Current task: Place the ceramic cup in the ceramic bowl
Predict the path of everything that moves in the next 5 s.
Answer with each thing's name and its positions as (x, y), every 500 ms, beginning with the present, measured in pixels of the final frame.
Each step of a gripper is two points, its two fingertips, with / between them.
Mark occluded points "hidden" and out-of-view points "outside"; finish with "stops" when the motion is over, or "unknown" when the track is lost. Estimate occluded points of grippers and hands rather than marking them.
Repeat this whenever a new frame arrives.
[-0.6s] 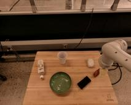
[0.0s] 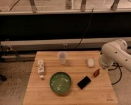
robot's right gripper: (100, 75)/(97, 61) (100, 75)/(97, 61) (100, 75)/(97, 61) (94, 72)/(90, 57) (91, 69)/(86, 55) (88, 67)/(82, 54) (86, 65)/(79, 52) (84, 63)/(76, 51) (82, 61)/(74, 50) (80, 60)/(71, 50) (78, 60)/(68, 51)

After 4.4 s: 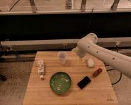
translucent white cup: (62, 58) (62, 58) (62, 59) (62, 59) (61, 60) (61, 61) (61, 61) (60, 62) (60, 62) (60, 63) (60, 64)
robot's right gripper: (81, 61)/(71, 50) (79, 60)/(68, 51) (76, 60)/(65, 52) (74, 61)/(63, 54) (72, 61)/(61, 55) (71, 62)/(60, 56) (70, 64)/(59, 57) (70, 64)/(59, 58) (68, 64)/(59, 60) (64, 64)/(62, 62) (63, 64)/(62, 63)

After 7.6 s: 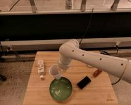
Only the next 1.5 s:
translucent white cup: (56, 72) (58, 77) (61, 80) (64, 83)
robot's right gripper: (60, 72)/(59, 71) (63, 77)/(61, 76) (69, 82)/(61, 78) (74, 85)/(60, 78)

